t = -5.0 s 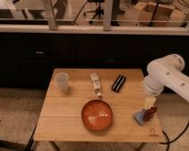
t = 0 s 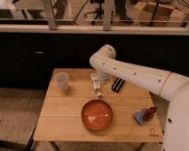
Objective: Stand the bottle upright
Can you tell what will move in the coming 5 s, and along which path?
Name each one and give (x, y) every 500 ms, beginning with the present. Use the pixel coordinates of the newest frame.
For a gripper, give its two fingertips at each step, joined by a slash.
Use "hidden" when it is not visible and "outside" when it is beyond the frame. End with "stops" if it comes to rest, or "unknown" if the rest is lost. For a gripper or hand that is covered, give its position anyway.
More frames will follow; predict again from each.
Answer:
robot's right gripper: (108, 95)/(100, 79) (106, 94)/(98, 79) (105, 96)/(96, 81) (105, 97)/(95, 82) (105, 97)/(94, 83) (105, 97)/(94, 84) (105, 97)/(94, 84) (106, 93)/(90, 83) (106, 89)/(88, 87) (104, 90)/(91, 85) (103, 88)/(93, 86)

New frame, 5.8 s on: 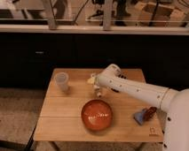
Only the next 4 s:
small white bottle: (96, 84) (97, 84) (97, 83) (97, 82) (97, 81) (98, 80) (98, 80) (98, 79) (99, 78)
robot's right gripper: (105, 88)/(88, 84) (102, 86)/(86, 87) (101, 89)/(88, 92) (96, 90)/(93, 90) (95, 90)/(93, 90) (96, 89)/(94, 89) (98, 88)/(97, 88) (98, 87)/(97, 87) (98, 86)/(97, 86)

